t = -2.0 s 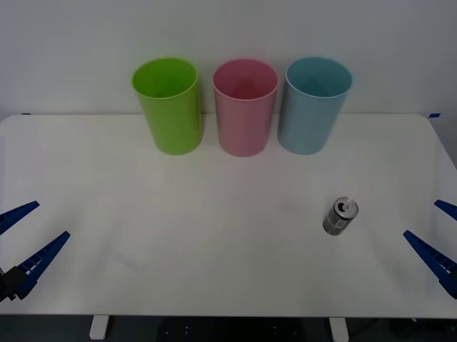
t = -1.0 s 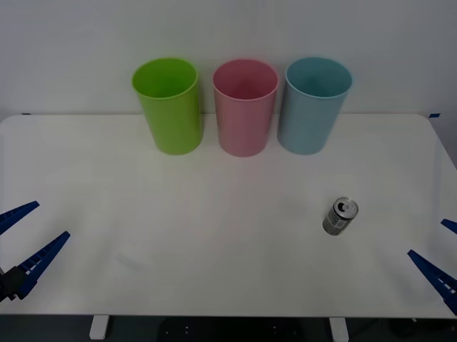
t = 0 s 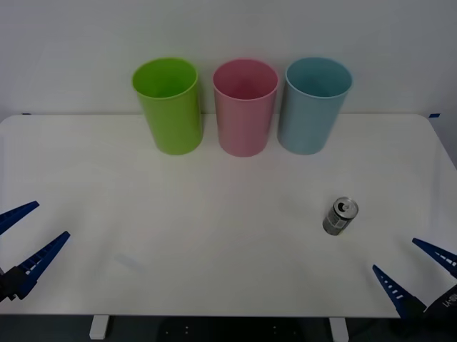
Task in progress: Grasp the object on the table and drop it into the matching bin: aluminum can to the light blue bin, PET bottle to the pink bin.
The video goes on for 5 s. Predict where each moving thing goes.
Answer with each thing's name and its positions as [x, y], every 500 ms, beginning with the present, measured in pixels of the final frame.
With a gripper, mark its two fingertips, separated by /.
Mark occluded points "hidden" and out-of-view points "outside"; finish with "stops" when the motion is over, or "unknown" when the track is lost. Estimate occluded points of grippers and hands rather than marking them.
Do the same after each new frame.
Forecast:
aluminum can: [340, 216] [340, 216] [340, 216] [340, 216] [340, 216] [340, 216] [340, 216] [335, 219] [342, 210] [350, 194] [350, 164]
robot's right gripper: [379, 266]/[416, 242] [352, 263]/[388, 242] [336, 253]/[371, 233] [325, 238]/[360, 221] [318, 227]/[354, 212] [311, 221]/[347, 207] [311, 219]/[344, 207] [326, 213]/[331, 212] [331, 208]/[333, 207] [341, 186]/[343, 185] [340, 154]/[342, 154]

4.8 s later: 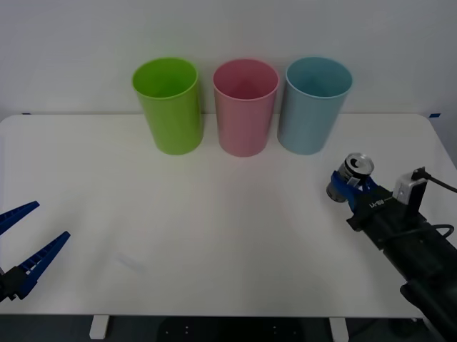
aluminum can: [350, 177] [351, 144] [359, 90] [361, 54] [344, 47] [333, 43] [322, 69] hidden hidden hidden hidden
robot's right gripper: [340, 169]/[342, 168] [339, 135]/[341, 134] [347, 81]/[349, 81] [349, 45]/[351, 45] [333, 38]/[336, 38] [321, 38]/[323, 37] [316, 38]/[331, 34] [306, 40]/[342, 30] [311, 45]/[346, 33] [325, 78]/[360, 59] [346, 128]/[378, 99]

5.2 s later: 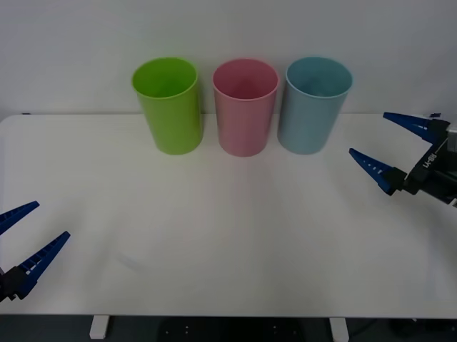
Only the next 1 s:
robot's right gripper: [354, 150]/[385, 118] [358, 199]/[389, 165] [359, 236]/[389, 200]

